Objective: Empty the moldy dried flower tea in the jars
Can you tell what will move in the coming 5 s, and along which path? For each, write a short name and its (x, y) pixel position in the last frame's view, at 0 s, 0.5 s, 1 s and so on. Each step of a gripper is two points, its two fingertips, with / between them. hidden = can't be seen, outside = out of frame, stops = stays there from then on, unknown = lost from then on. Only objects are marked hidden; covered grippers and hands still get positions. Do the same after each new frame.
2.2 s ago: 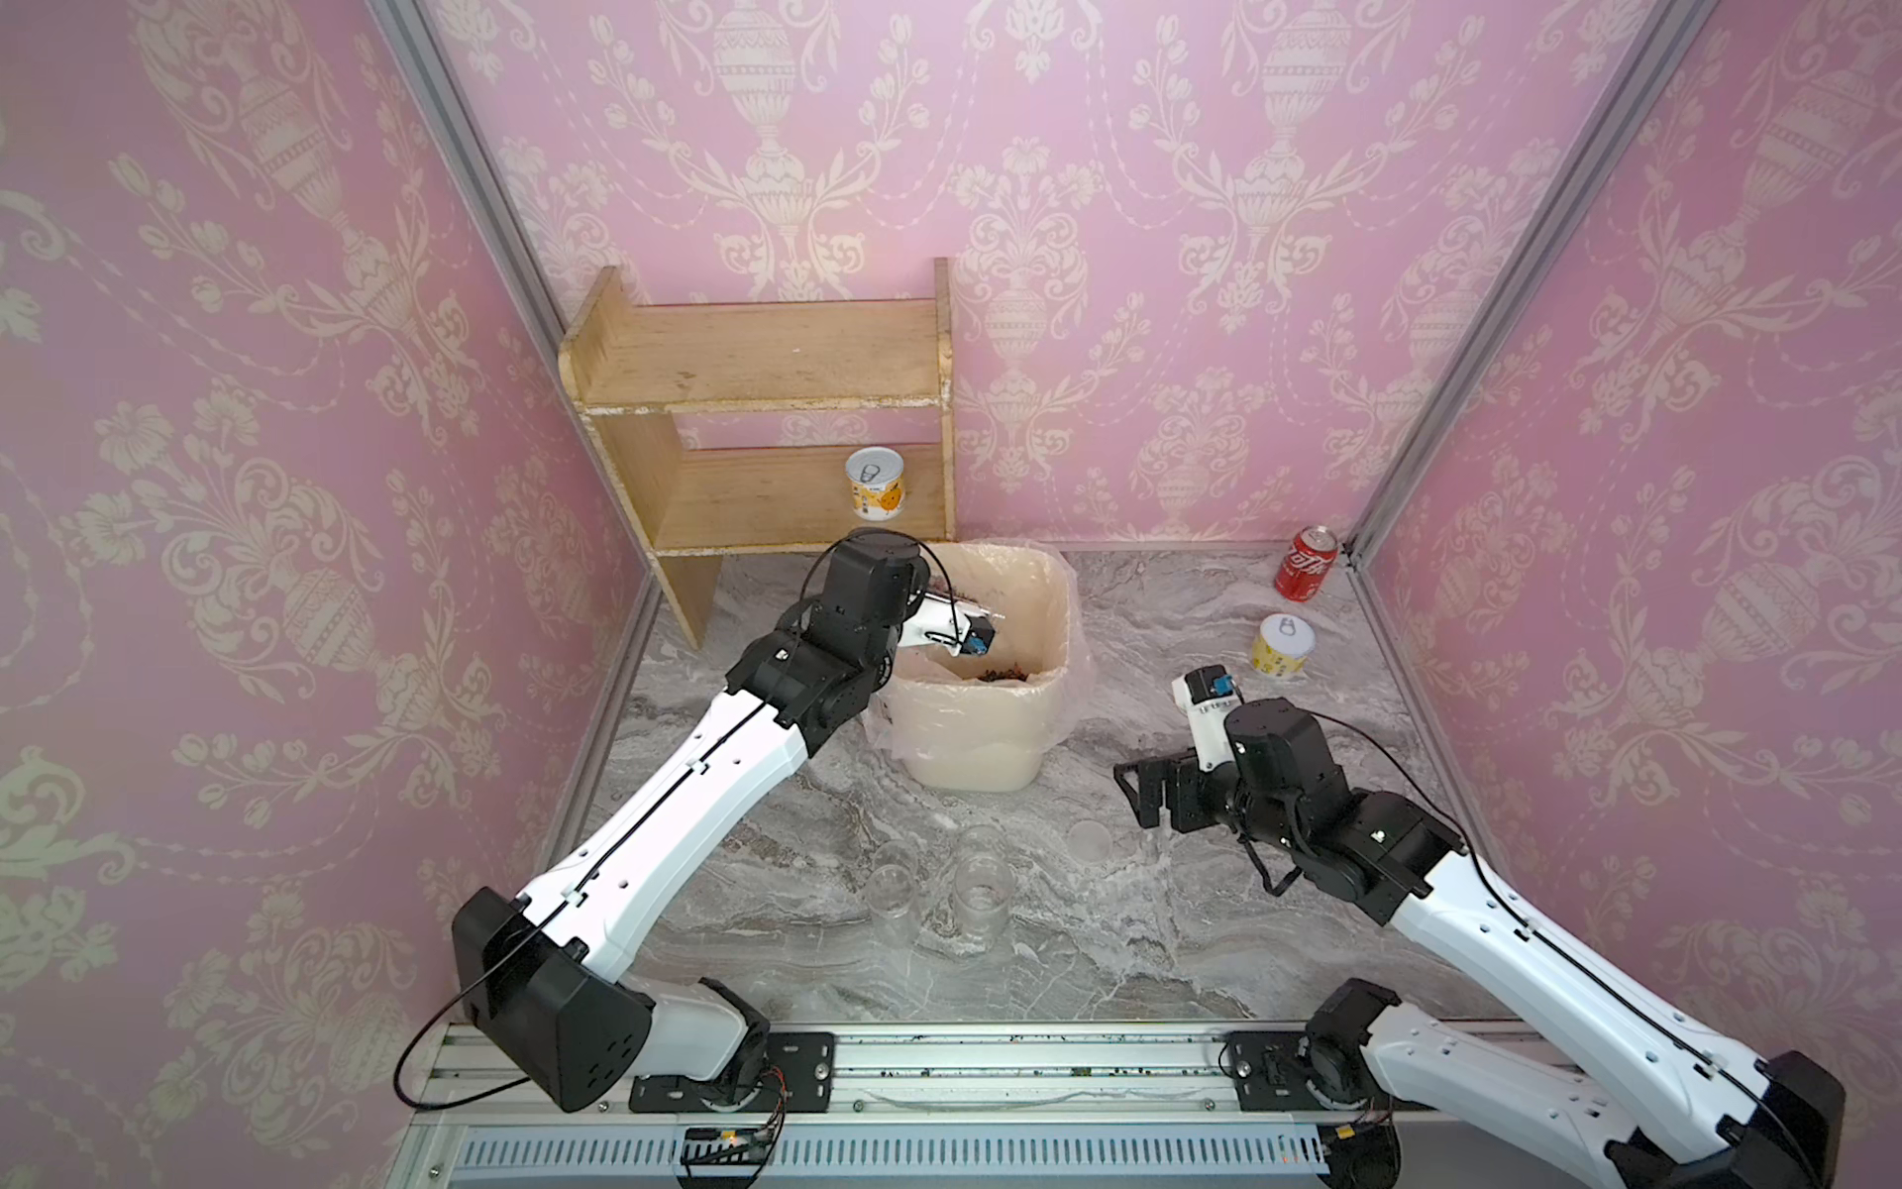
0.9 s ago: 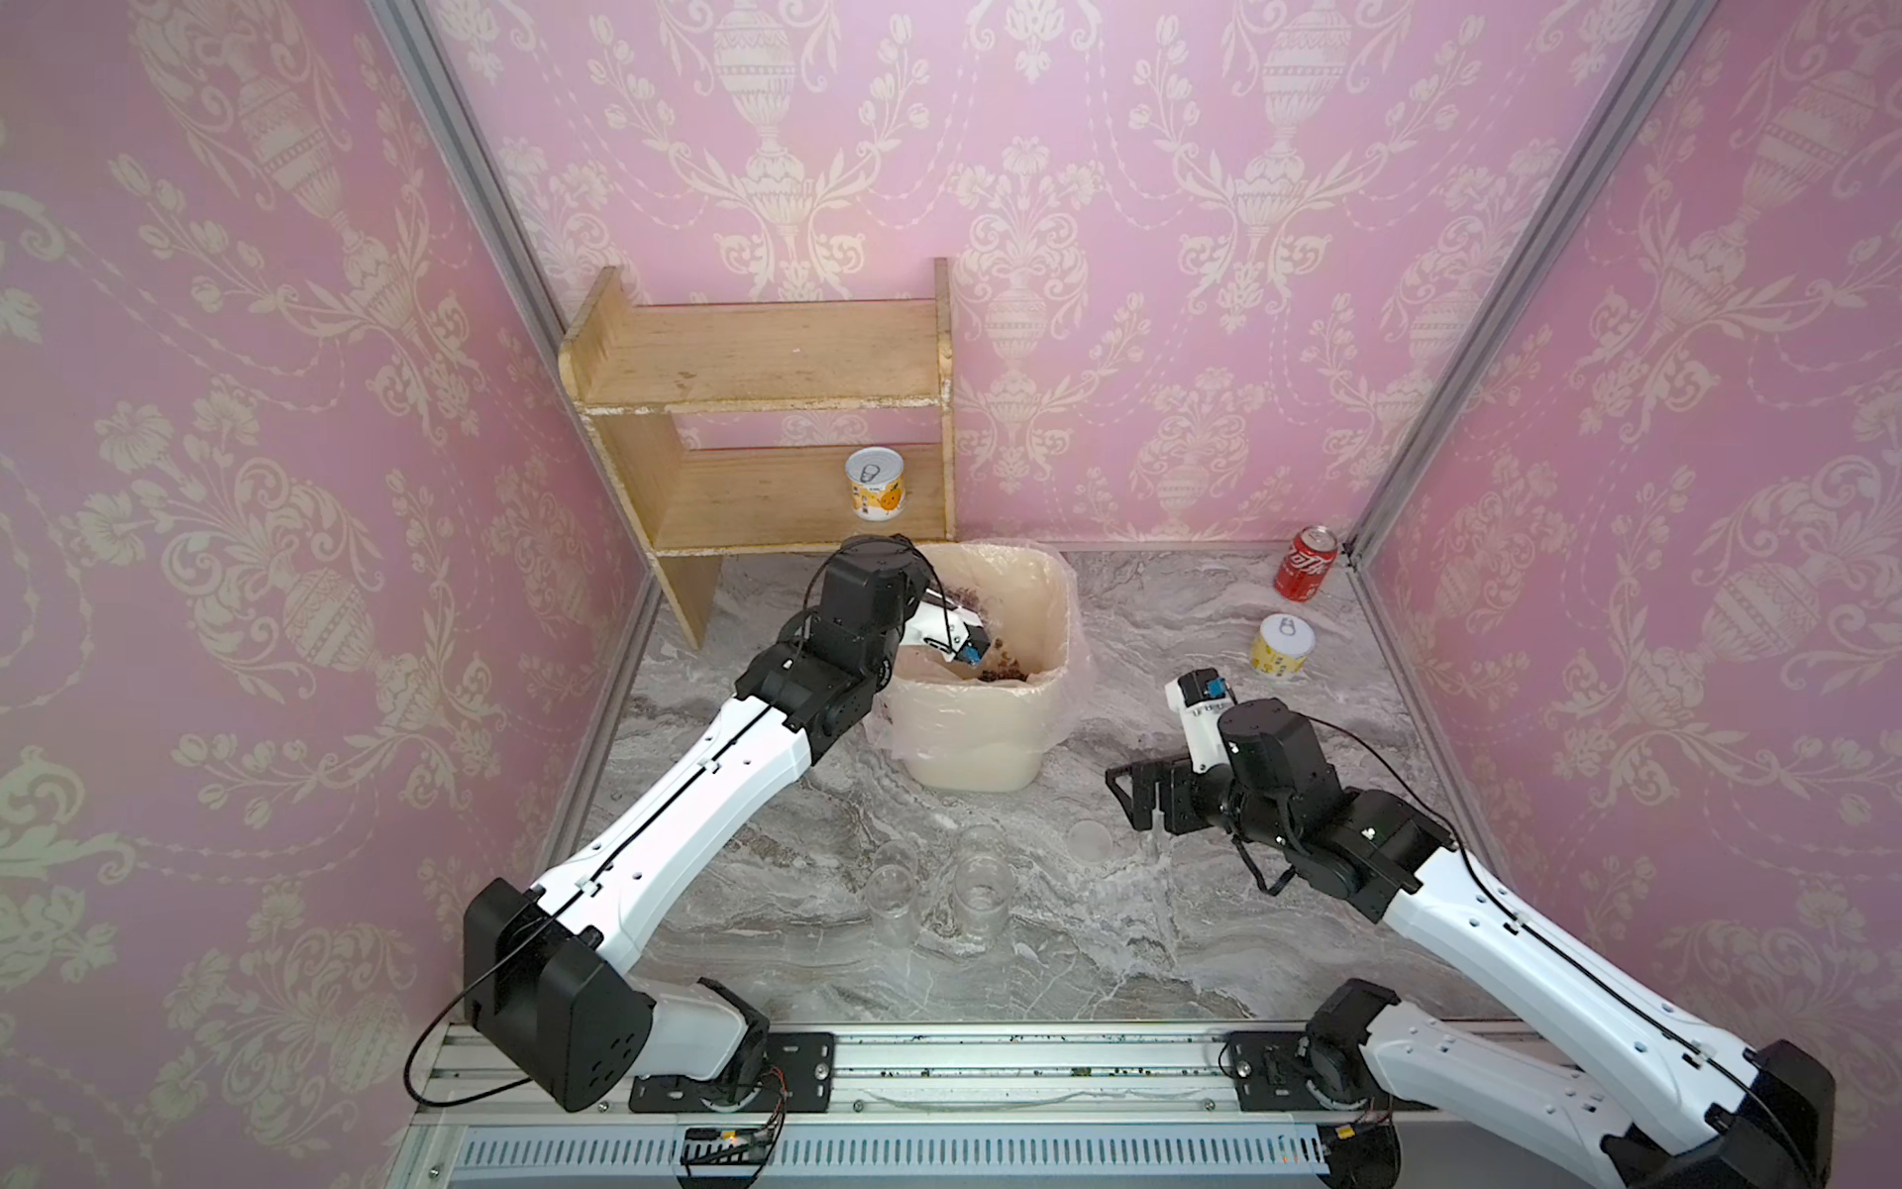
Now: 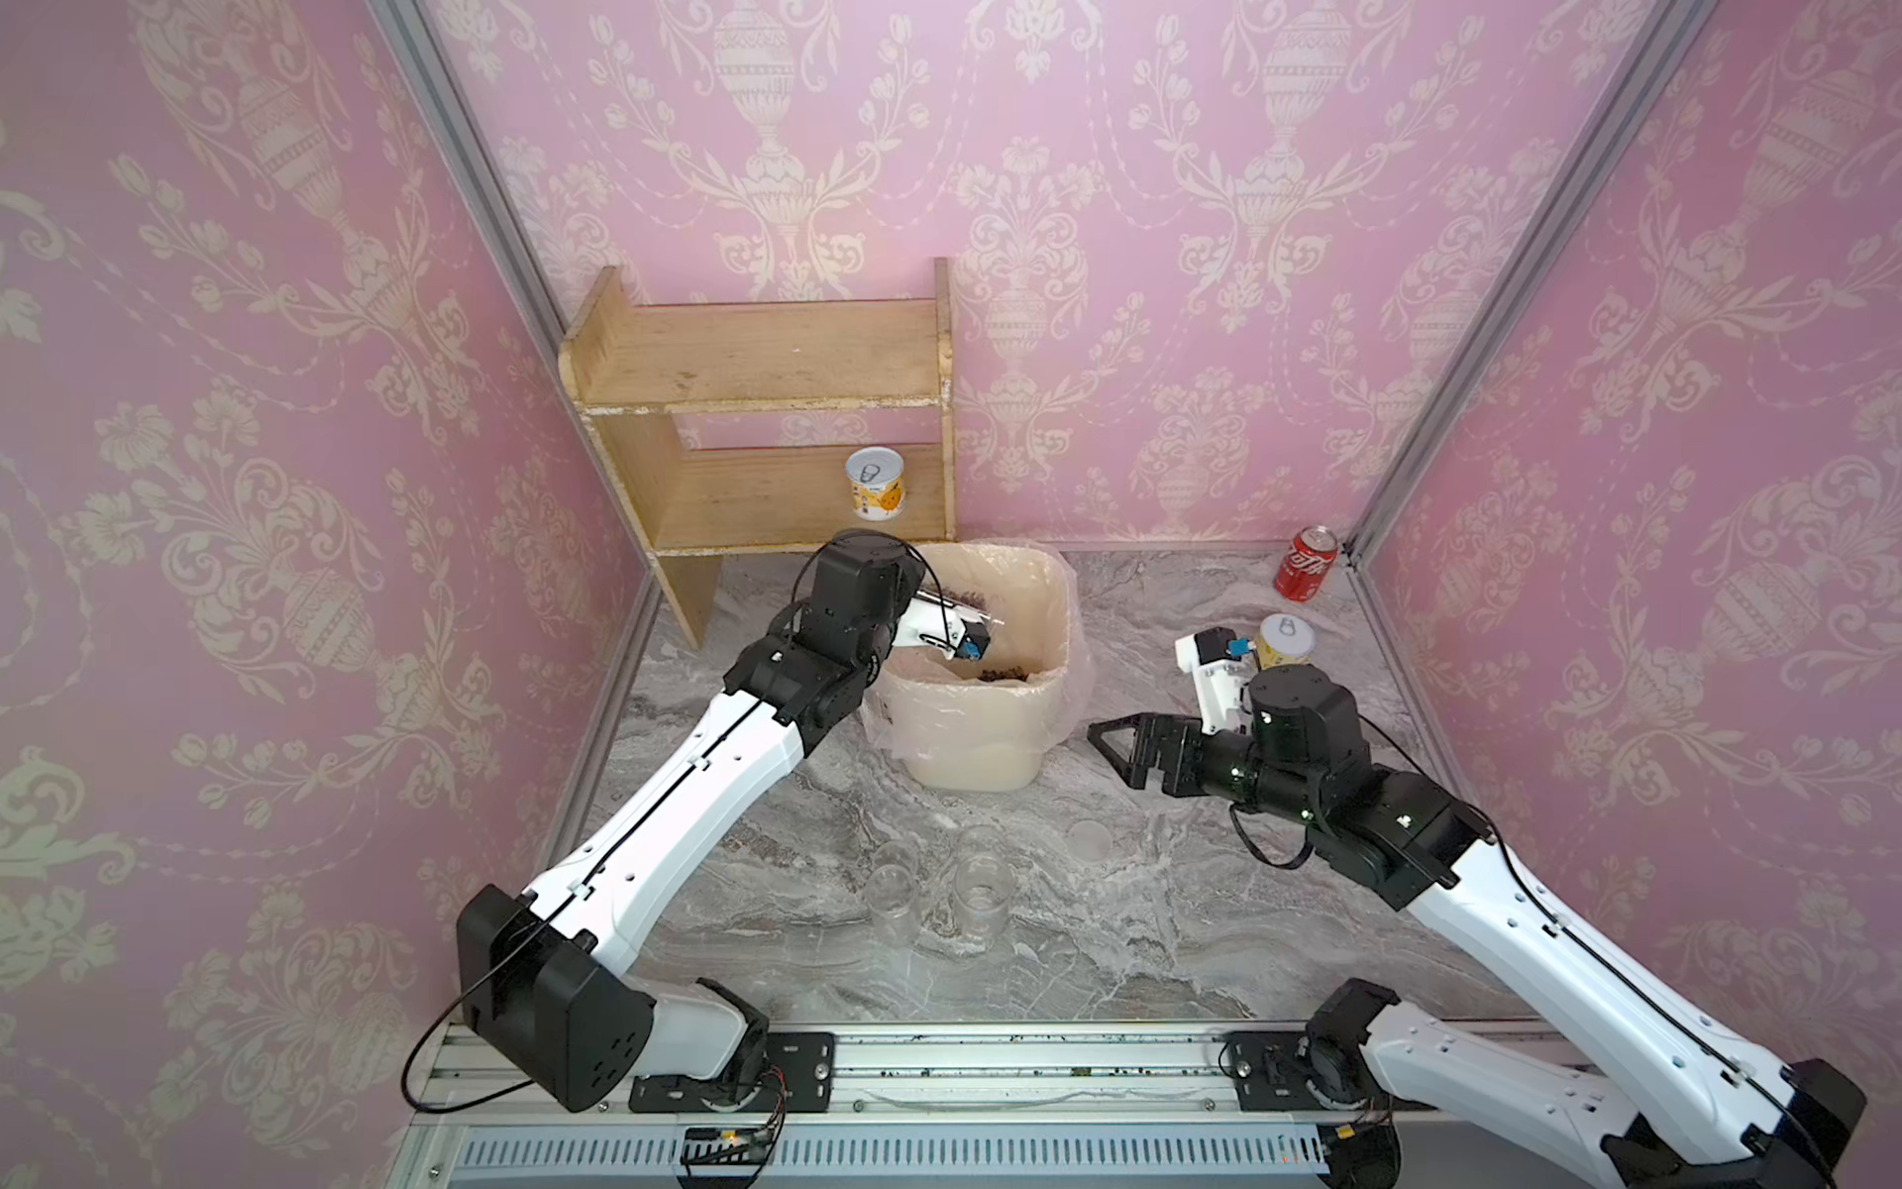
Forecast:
clear plastic jar: (939, 606) (933, 586) (936, 581) (939, 577) (941, 570) (944, 565) (948, 555) (947, 535) stops
robot's left gripper: (897, 545)/(882, 585) (885, 550)/(887, 595) (893, 548)/(901, 593) (896, 547)/(904, 593) (896, 539)/(907, 585) (892, 531)/(912, 612) (792, 490)/(891, 539) (802, 531)/(851, 482) (871, 537)/(871, 473) (900, 521)/(889, 476) (897, 526)/(887, 490)
robot's right gripper: (1089, 731)/(1145, 733) (1017, 574)/(1048, 600) (988, 541)/(1006, 569) (968, 549)/(979, 570) (965, 545)/(967, 551) (965, 540)/(966, 545) (987, 536)/(988, 541) (993, 517)/(993, 521) (999, 499)/(999, 503) (988, 504)/(988, 508) (991, 506)/(989, 524)

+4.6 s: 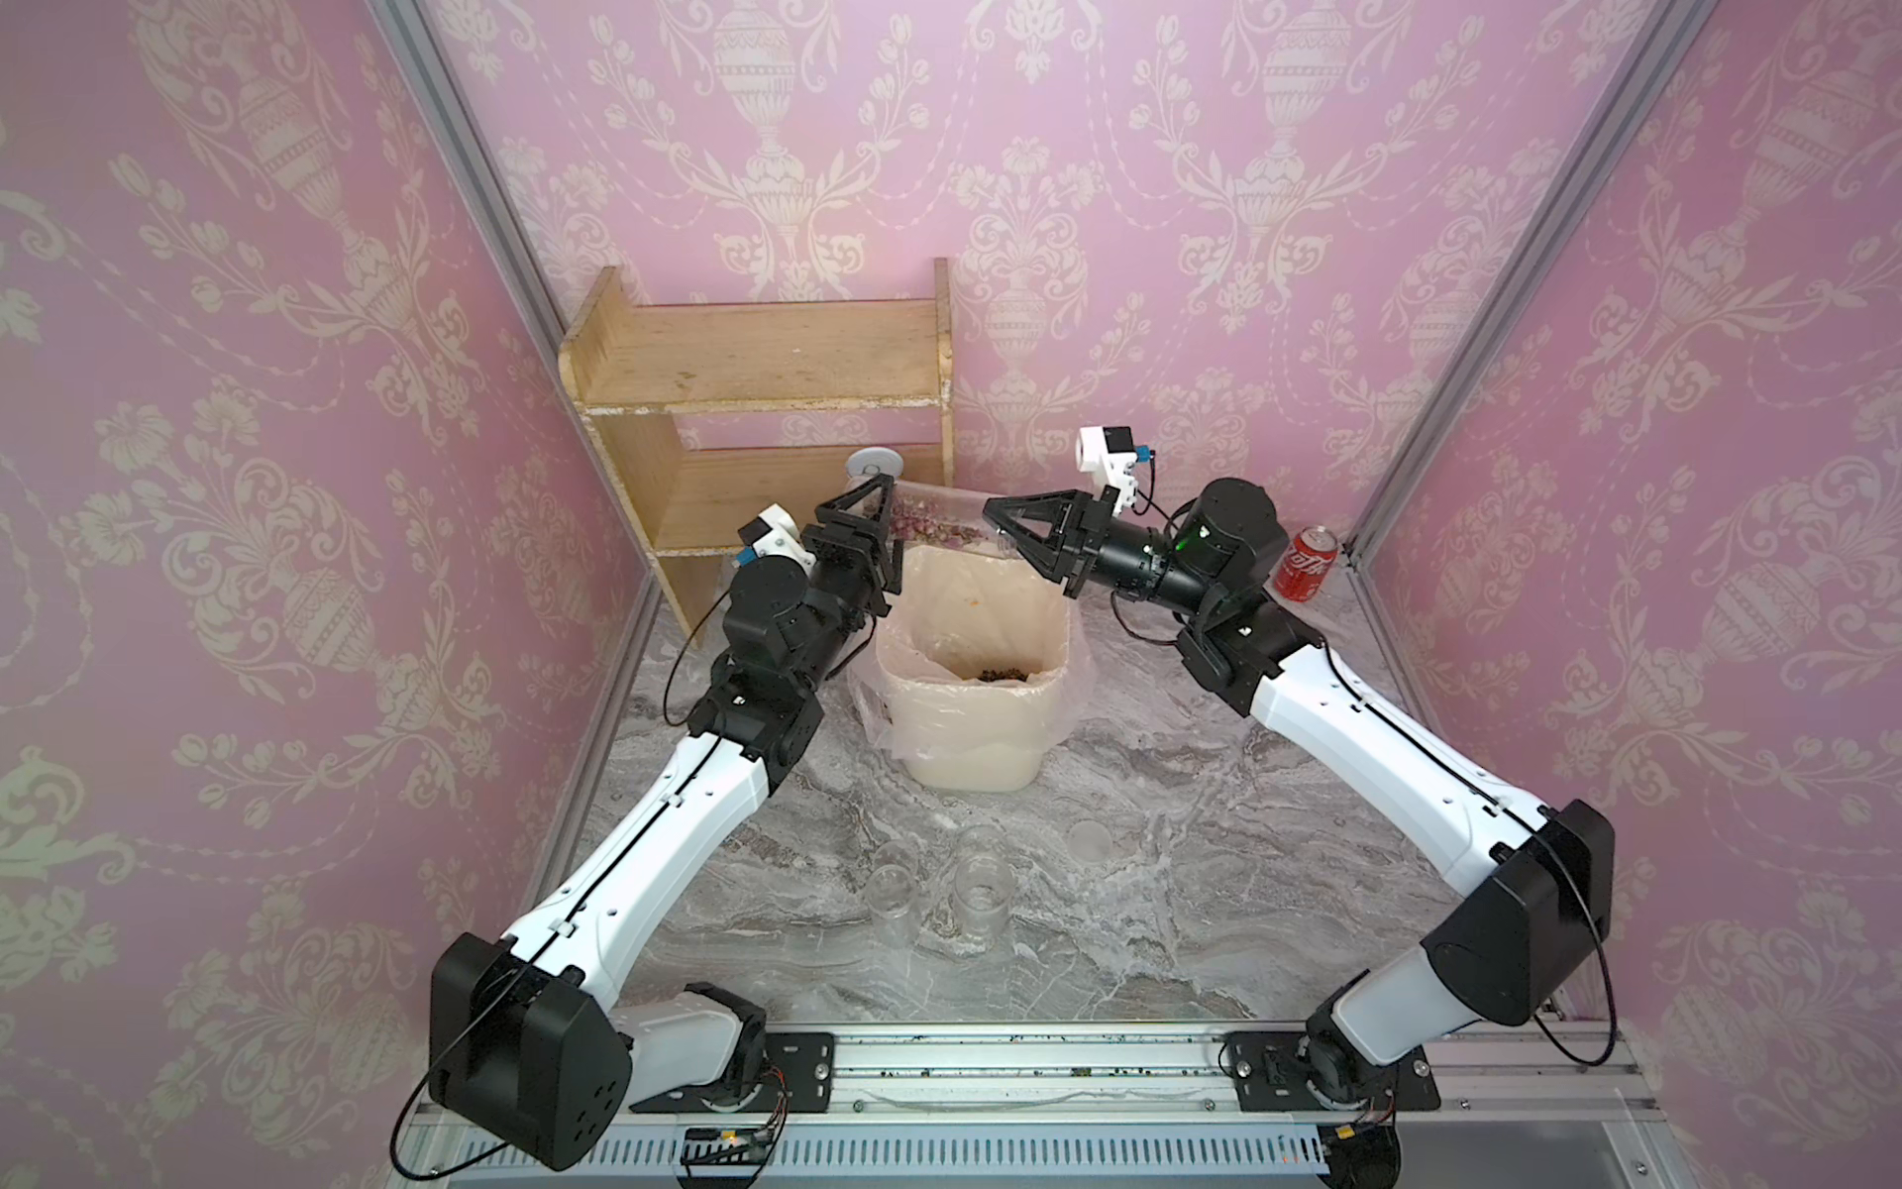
clear plastic jar: (942, 520) (942, 532) (936, 553) (921, 571) (924, 577) (944, 580) (968, 583) (950, 570) (943, 571) (990, 589) (972, 569)
robot's left gripper: (898, 518)/(888, 479) (894, 529)/(885, 493) (877, 543)/(878, 510) (863, 541)/(885, 514) (866, 539)/(898, 520) (908, 525)/(955, 526) (933, 536)/(982, 548) (890, 522)/(937, 520) (899, 532)/(946, 531) (962, 536)/(1010, 554) (925, 509)/(974, 513)
robot's right gripper: (987, 506)/(986, 510) (997, 505)/(996, 529) (1050, 529)/(1064, 554) (1075, 616)/(1118, 628) (1102, 687)/(1158, 692) (1129, 725)/(1192, 727) stops

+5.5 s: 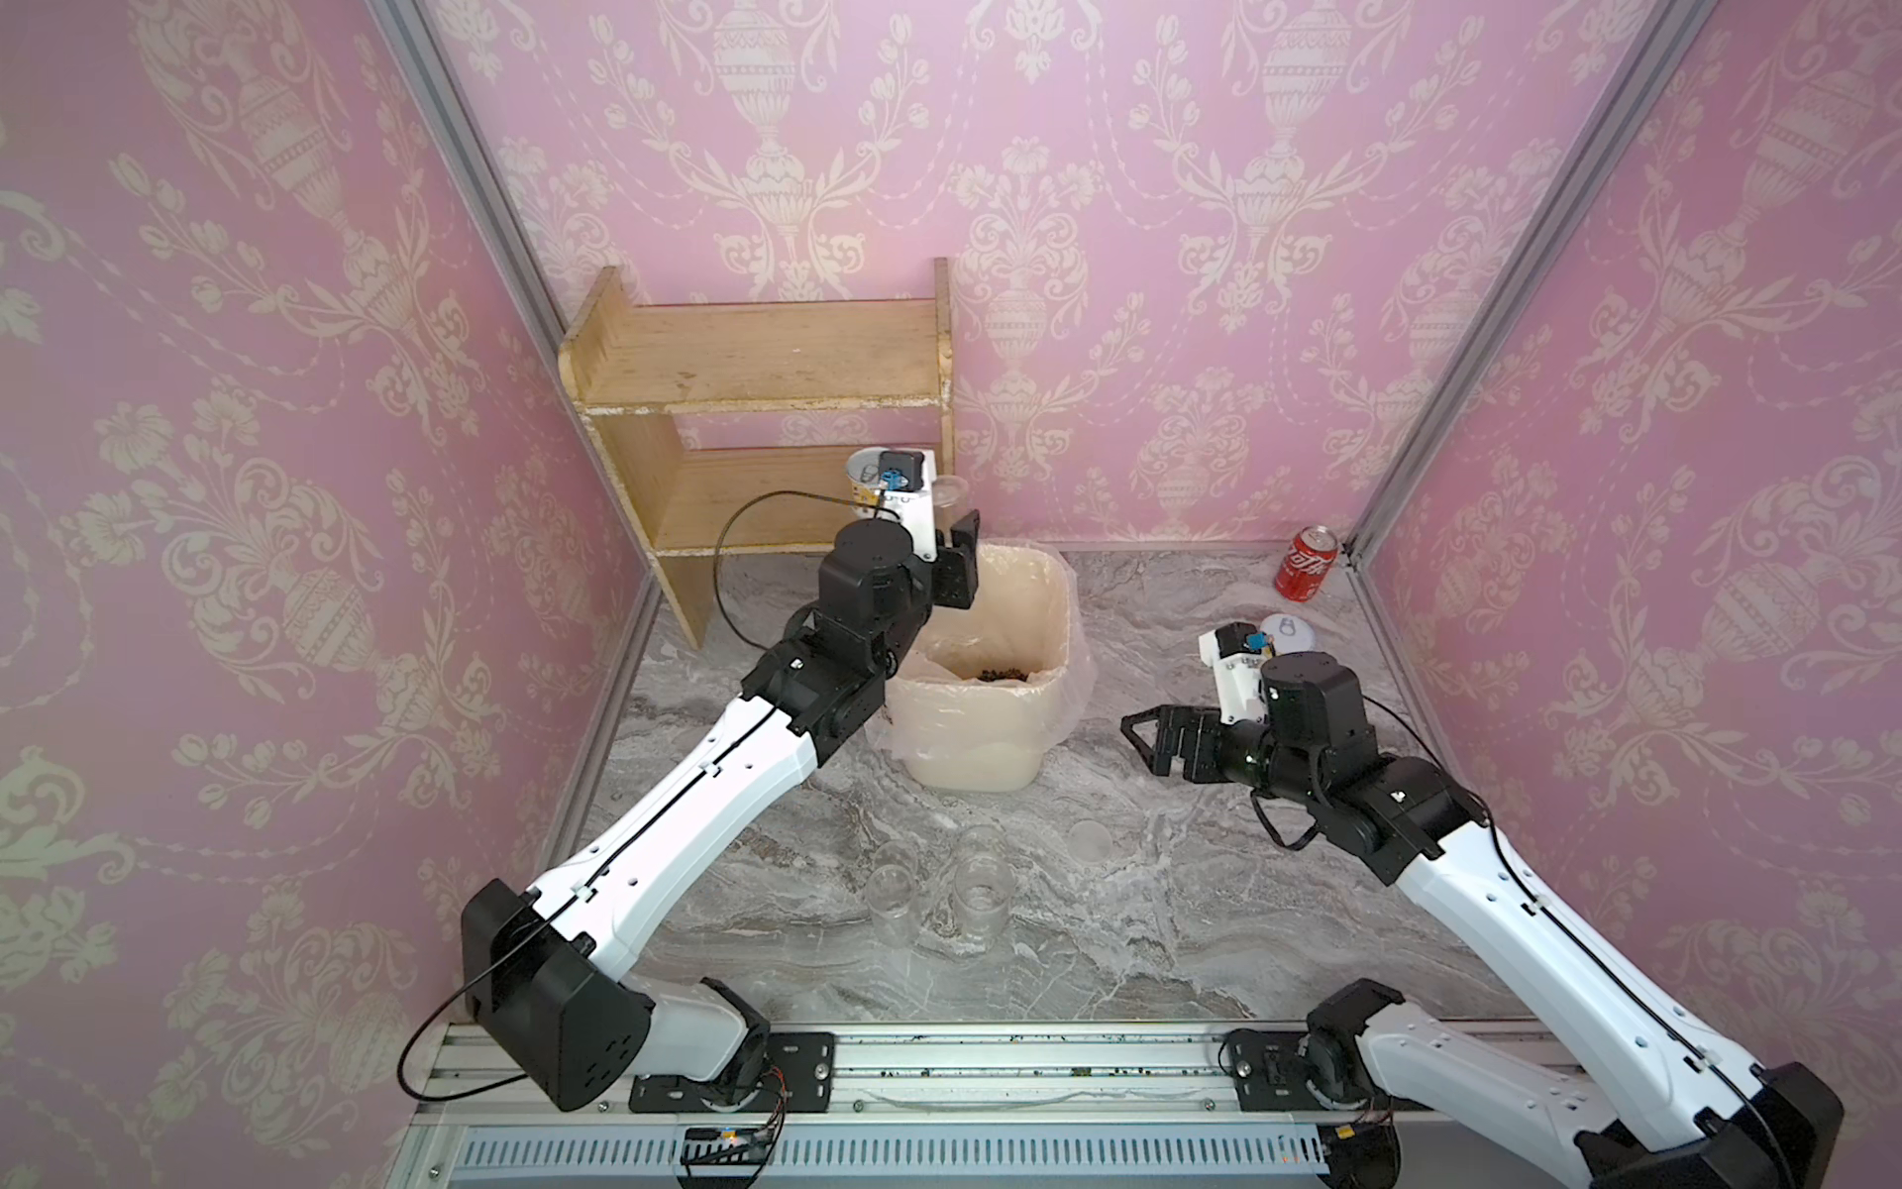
clear plastic jar: (954, 550) (966, 553) (963, 547) (962, 530) (971, 530) (977, 521) (975, 525) (978, 532) (978, 532) (978, 532) (995, 542)
robot's left gripper: (928, 511)/(976, 517) (941, 514)/(988, 519) (940, 509)/(988, 514) (911, 487)/(947, 472) (924, 505)/(934, 478) stops
robot's right gripper: (1123, 724)/(1184, 725) (1123, 724)/(1184, 725) (1122, 724)/(1183, 726) (1108, 673)/(1151, 689) (1089, 600)/(1108, 624) (1077, 562)/(1089, 590) (1086, 557)/(1094, 582) (1052, 524)/(1057, 553) (1023, 521)/(1023, 553) stops

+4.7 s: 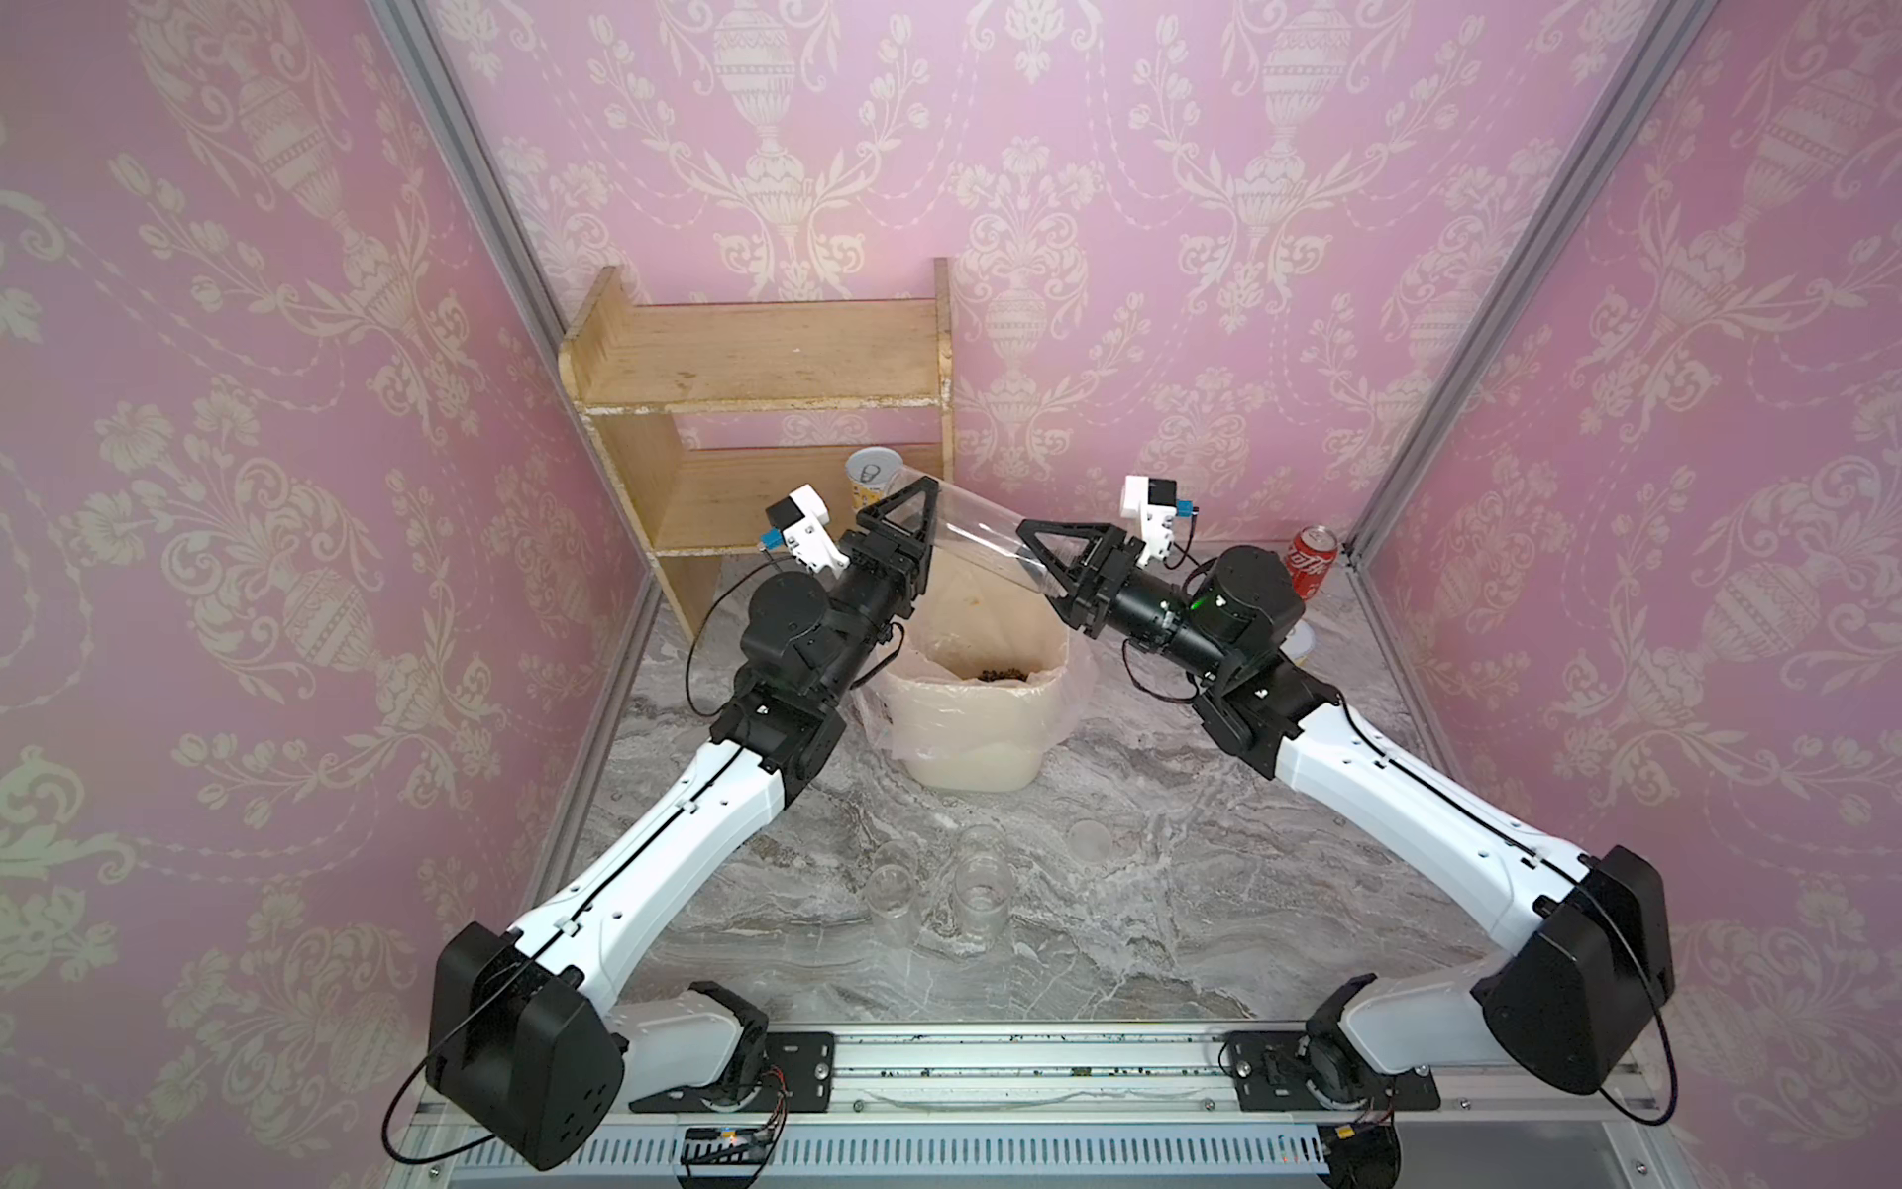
clear plastic jar: (978, 532) (1006, 548) (1035, 565) (1081, 651) (1122, 740) (1131, 810) (1116, 846) (1103, 859) stops
robot's left gripper: (930, 511)/(931, 482) (927, 523)/(934, 479) (889, 535)/(930, 498) (808, 595)/(891, 597) (789, 693)/(875, 716) (791, 709)/(876, 730) (791, 714)/(876, 737) (794, 715)/(878, 738) (788, 716)/(873, 739) (786, 720)/(871, 741) (766, 721)/(854, 737)
robot's right gripper: (1020, 527)/(1019, 551) (1020, 536)/(1022, 559) (1073, 564)/(1084, 578) (1144, 635)/(1169, 627) (1137, 736)/(1173, 723) (1129, 827)/(1167, 809) (1107, 861)/(1145, 840) (1092, 863)/(1129, 840) (1086, 868)/(1122, 842) (1075, 874)/(1131, 835) (1066, 815)/(1138, 768)

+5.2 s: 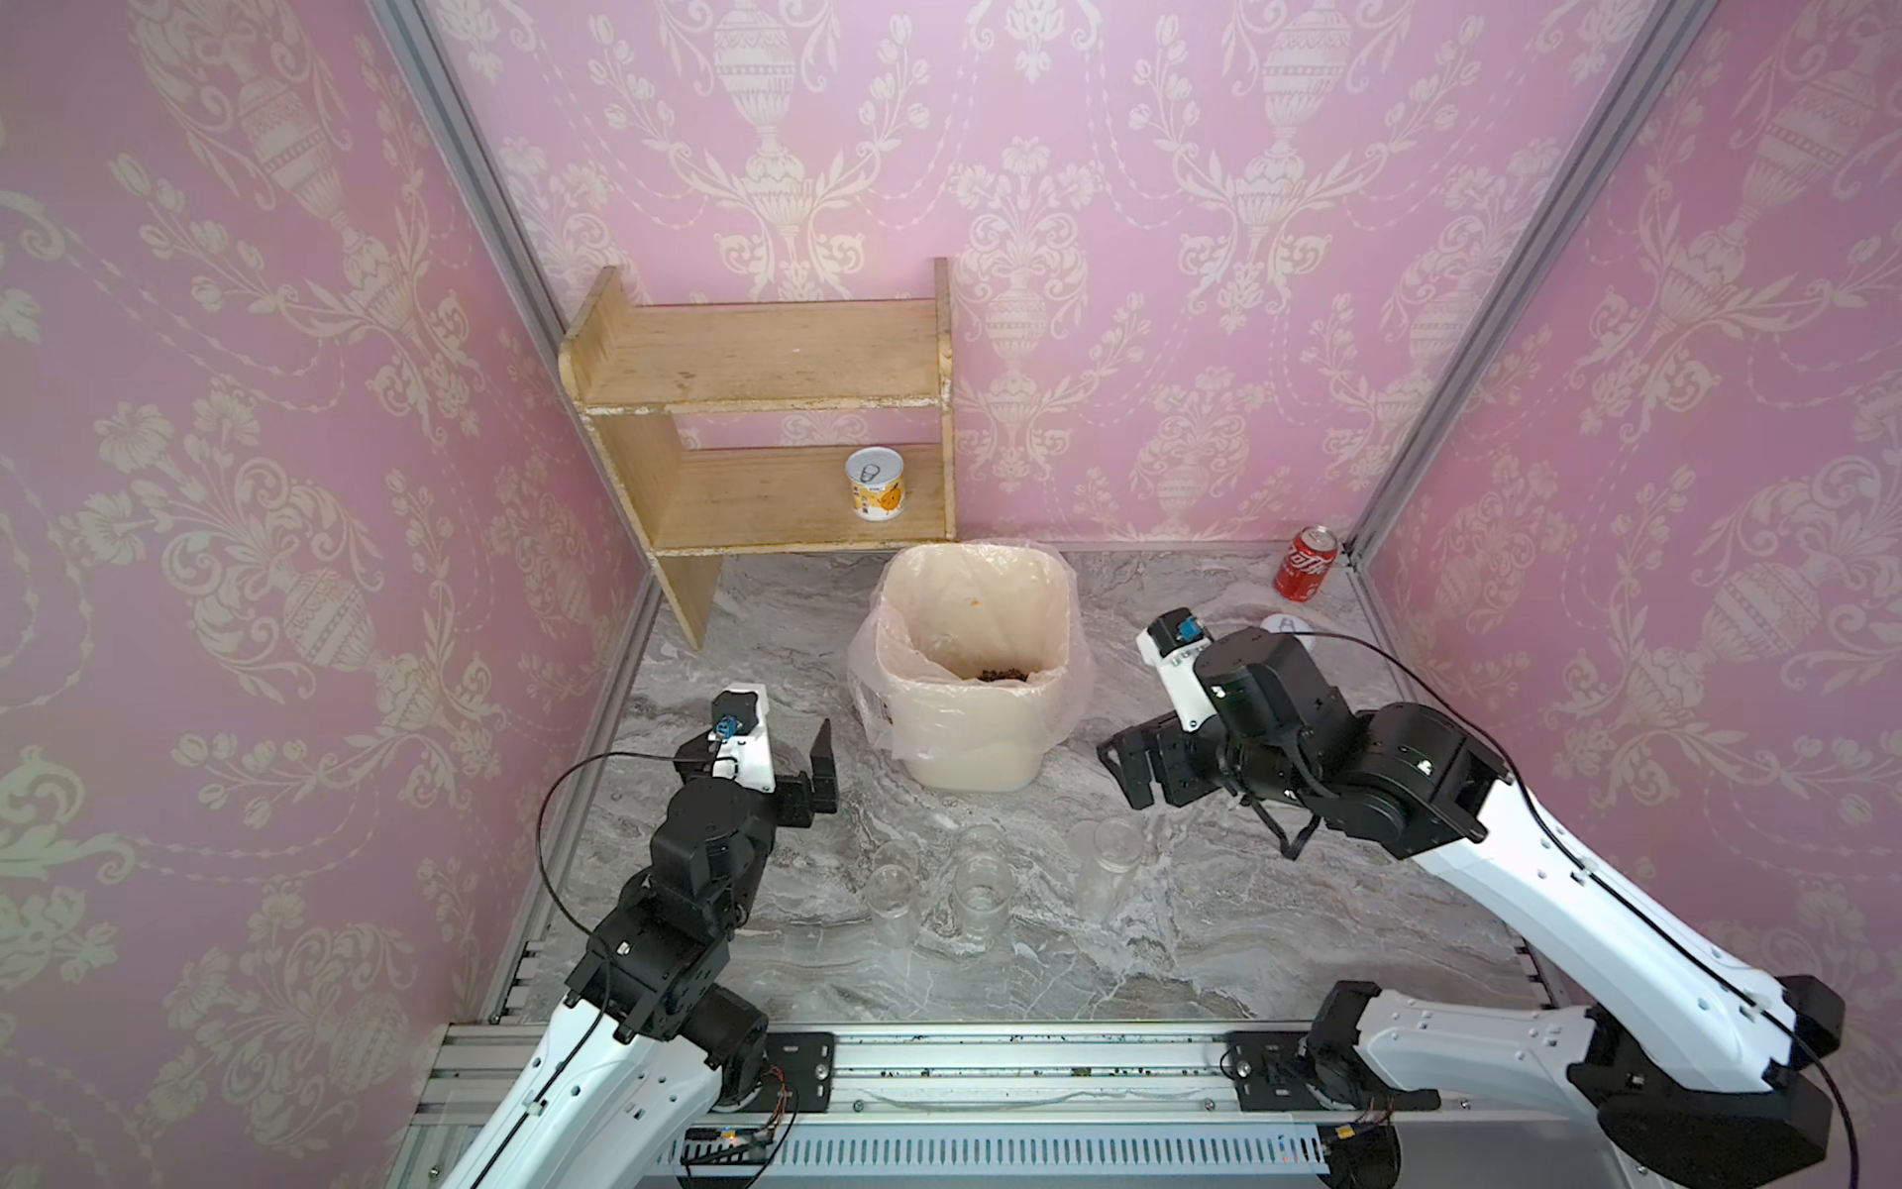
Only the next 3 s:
robot's left gripper: (735, 720)/(827, 725) (691, 722)/(778, 706) (686, 745)/(765, 726) (700, 741)/(778, 725) (713, 727)/(789, 717) stops
robot's right gripper: (1101, 750)/(1179, 716) (1253, 697)/(1338, 717) (1268, 738)/(1345, 765) (1248, 706)/(1323, 724) (1222, 701)/(1294, 708) stops

